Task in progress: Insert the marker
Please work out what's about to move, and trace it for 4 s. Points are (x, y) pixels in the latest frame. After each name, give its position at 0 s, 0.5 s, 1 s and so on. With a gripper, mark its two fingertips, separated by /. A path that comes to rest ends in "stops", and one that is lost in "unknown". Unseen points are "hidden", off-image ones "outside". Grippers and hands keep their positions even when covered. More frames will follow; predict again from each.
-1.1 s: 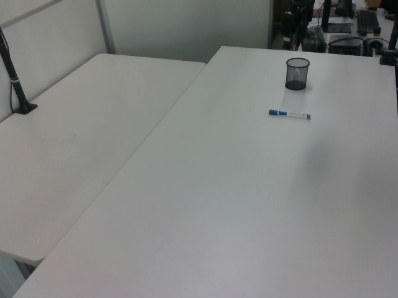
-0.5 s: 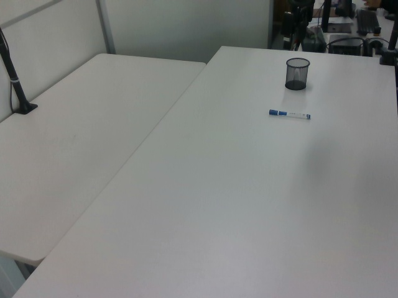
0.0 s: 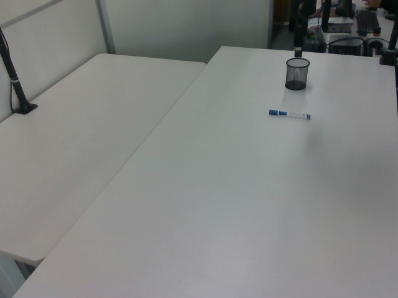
blue and white marker: (290, 115) (290, 115) (288, 115) (287, 96) (291, 48) (294, 50) (296, 64) (297, 69) (297, 69)
gripper: (302, 44)/(298, 58) (291, 81)/(283, 95) (279, 107)/(271, 115) (273, 84)/(270, 86) (285, 18)/(282, 19) (290, 34)/(286, 36) (296, 42)/(288, 47) (294, 16)/(276, 23) (294, 34)/(276, 43)

